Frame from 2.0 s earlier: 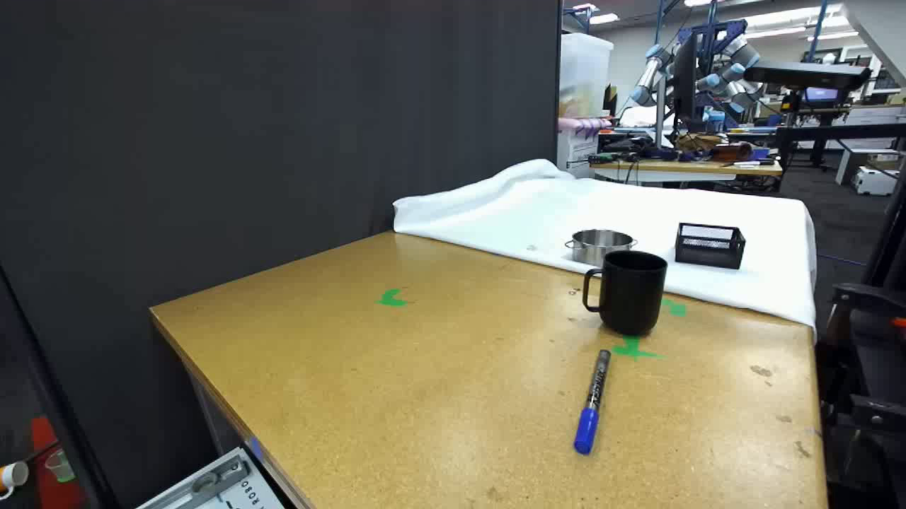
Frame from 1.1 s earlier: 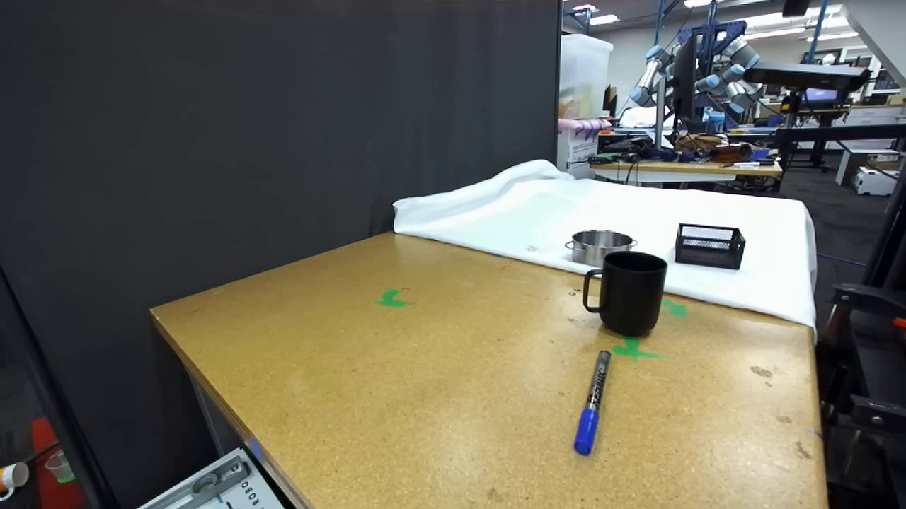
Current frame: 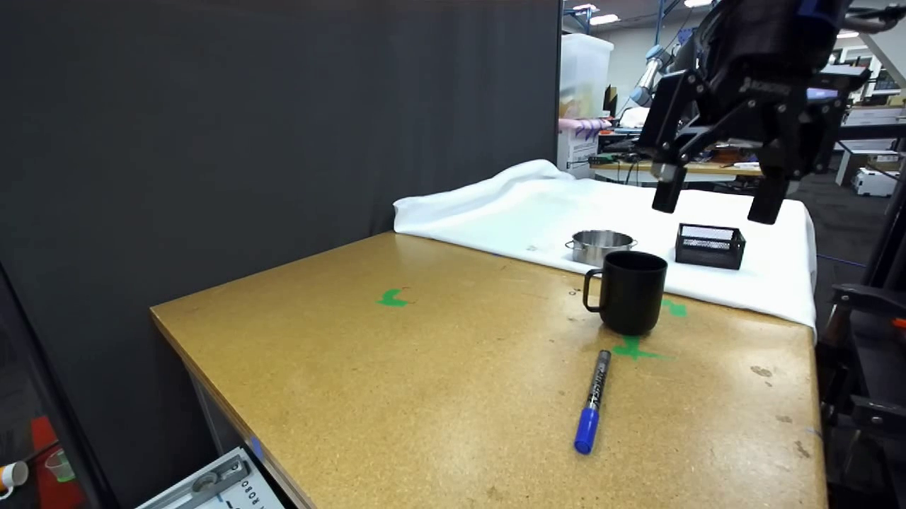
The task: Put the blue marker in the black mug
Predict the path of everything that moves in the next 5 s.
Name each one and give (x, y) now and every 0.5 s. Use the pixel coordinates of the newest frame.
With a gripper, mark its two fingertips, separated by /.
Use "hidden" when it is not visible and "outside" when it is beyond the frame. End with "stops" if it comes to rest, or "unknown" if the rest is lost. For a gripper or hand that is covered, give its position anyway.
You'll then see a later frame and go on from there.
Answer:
blue marker: (593, 402) (593, 402) (593, 402) (593, 402) (593, 402) (593, 402) (592, 402) (581, 402) (558, 371) (543, 320) (548, 277)
black robot gripper: (662, 211)/(762, 222) (632, 231)/(739, 245) (622, 248)/(737, 264) (600, 287)/(711, 306) (562, 340)/(663, 365) (543, 383)/(638, 414) (549, 408)/(621, 436) (558, 416)/(594, 430) (539, 386)/(564, 396) (521, 329)/(546, 339) (528, 276)/(549, 287)

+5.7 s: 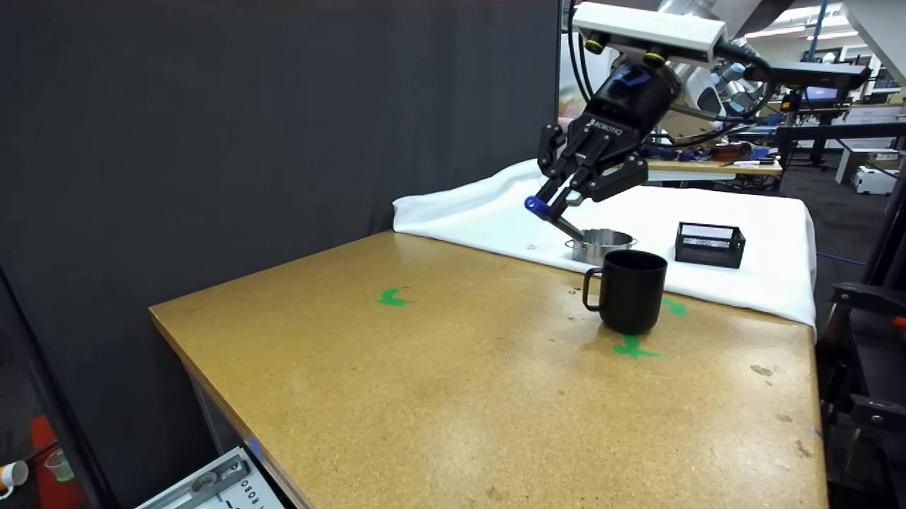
blue marker: (555, 219) (558, 222) (557, 220) (560, 215) (573, 209) (596, 210) (613, 203) (620, 199) (621, 230) (621, 273) (621, 273)
black robot gripper: (537, 205)/(552, 218) (539, 208)/(553, 221) (538, 205)/(552, 218) (540, 198)/(554, 210) (553, 188)/(564, 199) (574, 185)/(585, 197) (593, 172)/(602, 184) (603, 165)/(610, 177) (599, 172)/(618, 185) (588, 180)/(624, 197) (571, 173)/(612, 199)

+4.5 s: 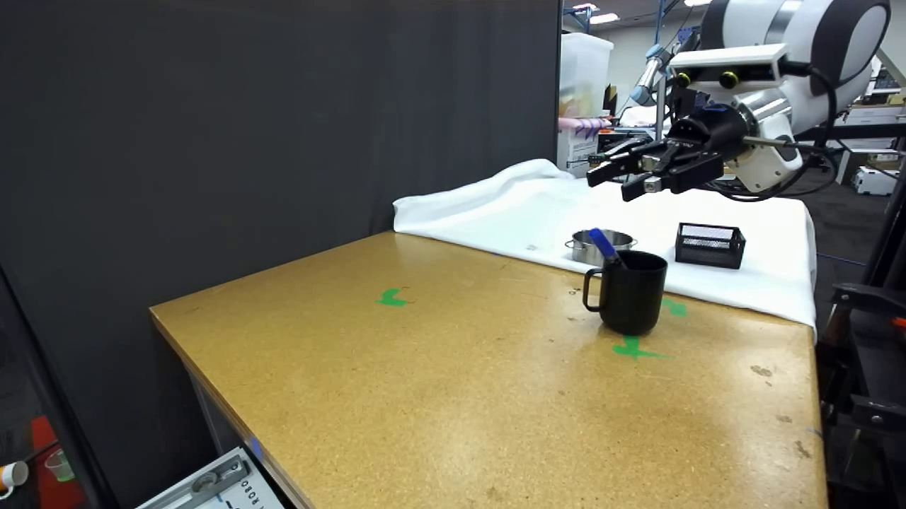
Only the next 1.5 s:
black robot gripper: (589, 181)/(624, 197) (572, 173)/(612, 199) (573, 186)/(619, 212) (568, 170)/(617, 191)

